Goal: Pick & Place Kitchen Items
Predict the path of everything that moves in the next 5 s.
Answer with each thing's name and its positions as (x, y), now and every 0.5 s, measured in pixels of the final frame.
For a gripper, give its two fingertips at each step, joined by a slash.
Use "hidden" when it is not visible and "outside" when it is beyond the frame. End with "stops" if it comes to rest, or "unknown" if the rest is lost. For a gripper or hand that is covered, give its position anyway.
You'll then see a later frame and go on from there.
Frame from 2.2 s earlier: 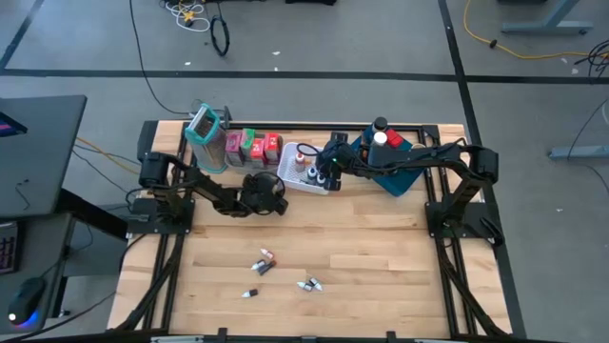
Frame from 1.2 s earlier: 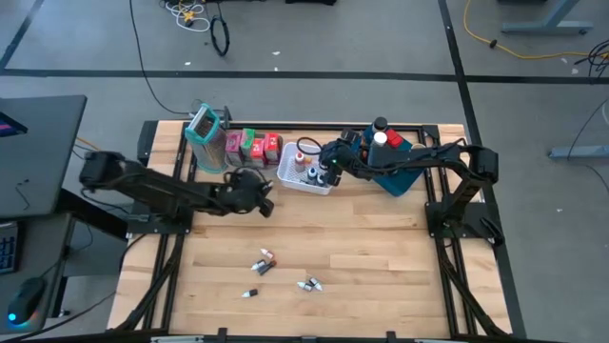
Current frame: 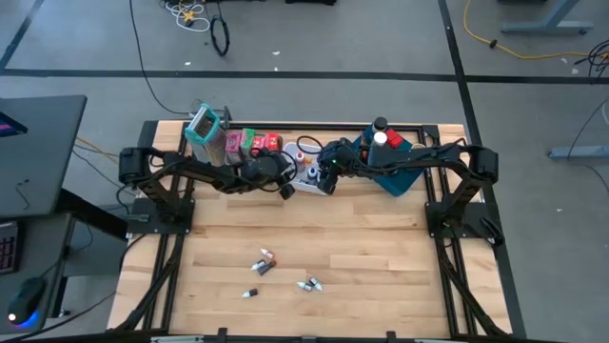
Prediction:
robot's left gripper: (291, 165)/(295, 170) (294, 163)/(299, 172) (291, 187)/(294, 196) (284, 229)/(281, 239) (277, 245)/(273, 255) (271, 247)/(267, 256) (269, 246)/(264, 255) (270, 247)/(265, 255) (282, 224)/(281, 228) (293, 177)/(294, 182) (293, 172)/(294, 177)
robot's right gripper: (319, 171)/(324, 161) (323, 167)/(329, 156) (325, 179)/(331, 167) (316, 197)/(319, 183) stops

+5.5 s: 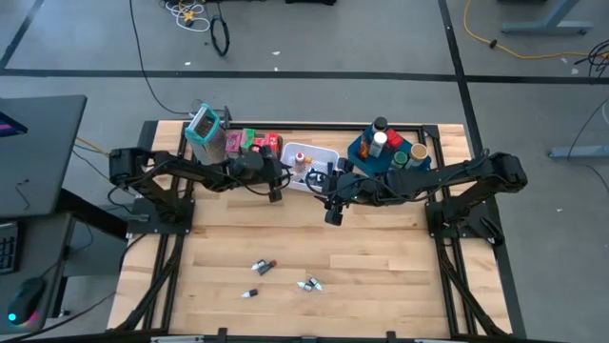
robot's left gripper: (291, 168)/(293, 174) (290, 167)/(292, 175) (290, 167)/(292, 175) (290, 168)/(293, 175) (298, 182)/(299, 190) (299, 216)/(298, 225) (290, 231)/(289, 240) (290, 230)/(289, 239) (289, 222)/(288, 231) stops
robot's right gripper: (315, 196)/(318, 183) (315, 196)/(318, 183) (314, 196)/(318, 183) (314, 196)/(318, 183) (314, 196)/(318, 183) (314, 196)/(317, 183) (313, 196)/(318, 184) (315, 205)/(317, 191) (318, 251)/(319, 236) (318, 286)/(320, 273) (315, 290)/(319, 277)

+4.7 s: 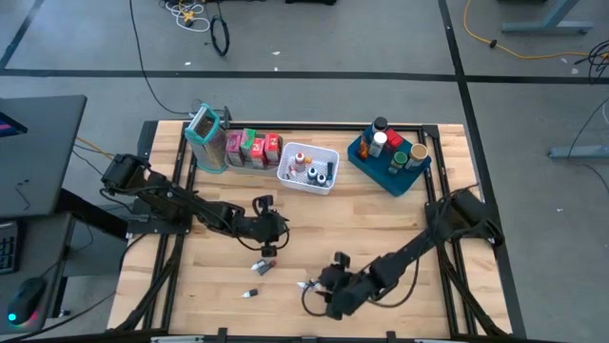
small dark green bottle with white cap: (316, 284) (316, 284) (315, 256) (313, 210) (312, 172) hidden (314, 168) stops
robot's right gripper: (316, 293)/(319, 280) (314, 291)/(318, 278) (316, 280)/(317, 276) (323, 205)/(326, 200) (319, 170)/(322, 166) (322, 161)/(326, 157) (325, 158)/(332, 151) (318, 212)/(319, 202) (309, 280)/(307, 267) (302, 291)/(302, 279) (300, 283)/(301, 276)

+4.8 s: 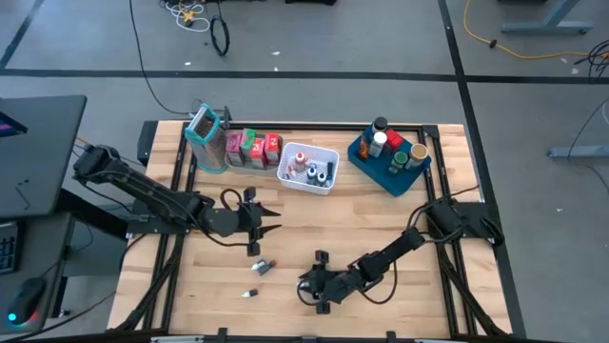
small blue bottle with white cap: (304, 286) (304, 259) (311, 204) (314, 169) (311, 165) stops
robot's left gripper: (280, 215)/(281, 224) (280, 214)/(281, 224) (281, 219)/(281, 229) (281, 224)/(281, 234) (281, 224)/(281, 234) (267, 235)/(267, 244) (262, 263)/(261, 269) (264, 264)/(264, 268) (267, 258)/(267, 263) (264, 258)/(264, 270) (260, 257)/(260, 268)
robot's right gripper: (300, 285)/(300, 275) (299, 266)/(299, 261) (323, 180)/(327, 175) (325, 170)/(328, 166) (321, 169)/(328, 161) (322, 160)/(328, 153) (301, 194)/(303, 186) (304, 224)/(305, 216) (306, 232)/(307, 223) stops

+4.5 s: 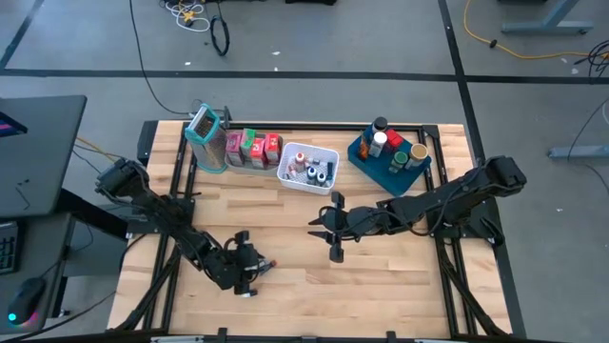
small purple bottle with white cap: (259, 265) (258, 262) (258, 260) (260, 258) (261, 255) (262, 252) (269, 240) (289, 203) hidden hidden hidden
robot's left gripper: (264, 258)/(264, 270) (260, 257)/(260, 268) (254, 256)/(255, 265) (256, 257)/(257, 261) (256, 252)/(257, 263) (258, 253)/(257, 263) (262, 244)/(263, 247) (291, 191)/(292, 195) (292, 168)/(293, 173) (292, 167)/(293, 171) (294, 163)/(296, 167)

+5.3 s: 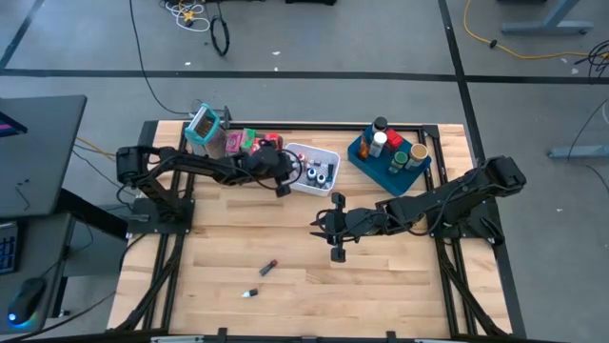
robot's left gripper: (294, 163)/(295, 168) (294, 163)/(297, 174) (280, 183)/(282, 194) (264, 231)/(263, 242) (267, 249)/(267, 258) (272, 260)/(273, 269) (272, 254)/(273, 263) (272, 252)/(273, 260) (284, 223)/(287, 228) (307, 170)/(310, 175) (300, 162)/(303, 168)

